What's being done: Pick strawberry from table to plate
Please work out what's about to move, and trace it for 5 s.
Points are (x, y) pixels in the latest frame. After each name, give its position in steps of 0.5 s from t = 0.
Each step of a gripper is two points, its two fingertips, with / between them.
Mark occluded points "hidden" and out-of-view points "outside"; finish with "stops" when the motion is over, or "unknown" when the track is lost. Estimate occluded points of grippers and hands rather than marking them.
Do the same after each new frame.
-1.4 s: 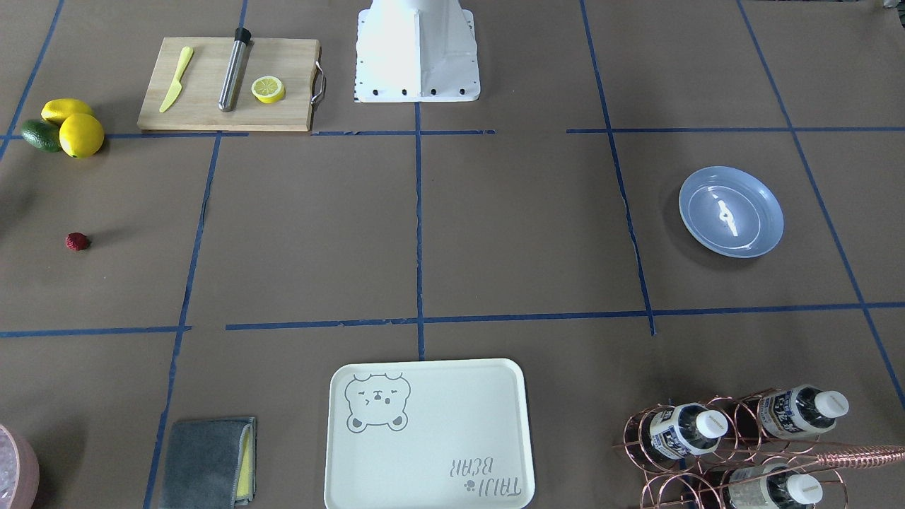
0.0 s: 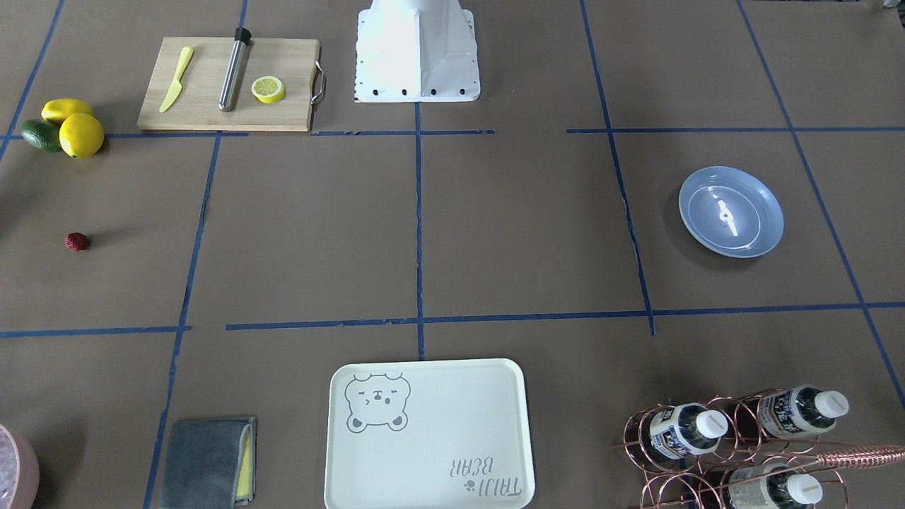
blue plate: (731, 212) (731, 212) (731, 212) (729, 213) (709, 218) (659, 220) (559, 214) (460, 208) (410, 206) stops
robot's left gripper: outside (892, 196)/(845, 179) (812, 219)/(773, 209) (790, 219)/(756, 210) (770, 220)/(755, 216) (709, 224)/(706, 223) (539, 209)/(537, 209) (464, 201)/(462, 201) (459, 203)/(456, 202) (472, 203)/(449, 201) (483, 195)/(458, 192)
robot's right gripper: outside outside outside outside outside outside outside outside outside (6, 183)/outside (65, 224)/(9, 231)

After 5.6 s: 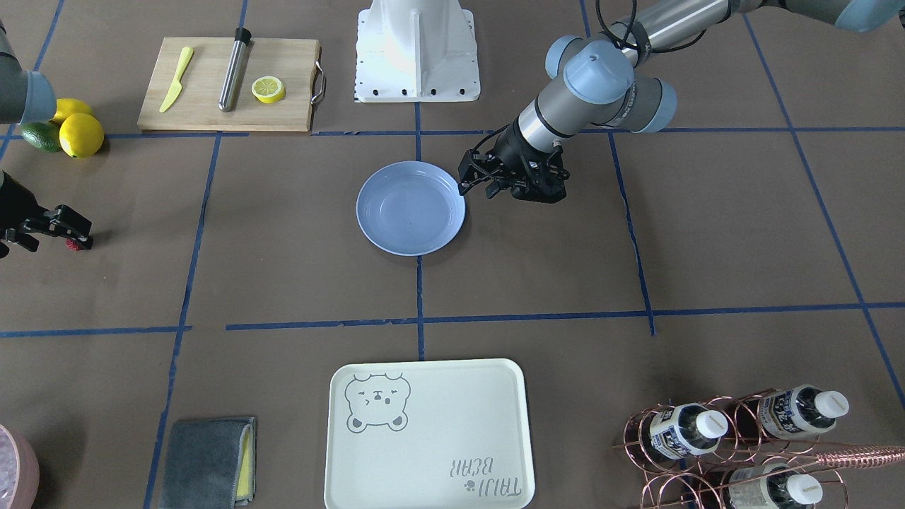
red strawberry: (78, 242) (78, 242) (95, 238) (126, 232) (238, 218) (350, 203) (405, 199) (407, 203) stops
robot's left gripper: (485, 195)/(459, 192) (485, 195)/(459, 192) (485, 195)/(459, 192) (489, 194)/(463, 190) (581, 191)/(555, 184) (694, 183)/(666, 174) (712, 181)/(683, 173) (711, 183)/(682, 174) (712, 183)/(682, 174) (725, 184)/(694, 175) (813, 192)/(777, 182)
robot's right gripper: (85, 250)/(34, 252) (91, 249)/(43, 251) (93, 246)/(68, 247) (138, 239)/(121, 239) (300, 218)/(285, 217) (403, 206)/(389, 204) (419, 207)/(404, 205) (418, 211)/(403, 209) (426, 213)/(397, 208) (419, 199)/(375, 192) (269, 182)/(222, 179)

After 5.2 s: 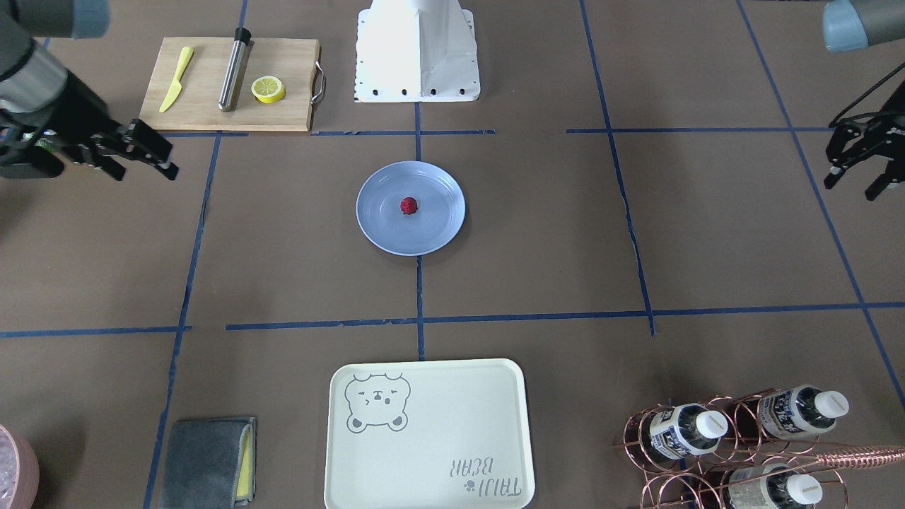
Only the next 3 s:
robot's left gripper: (863, 197)/(825, 186) outside outside stops
robot's right gripper: (181, 180)/(131, 180) outside outside outside outside outside outside

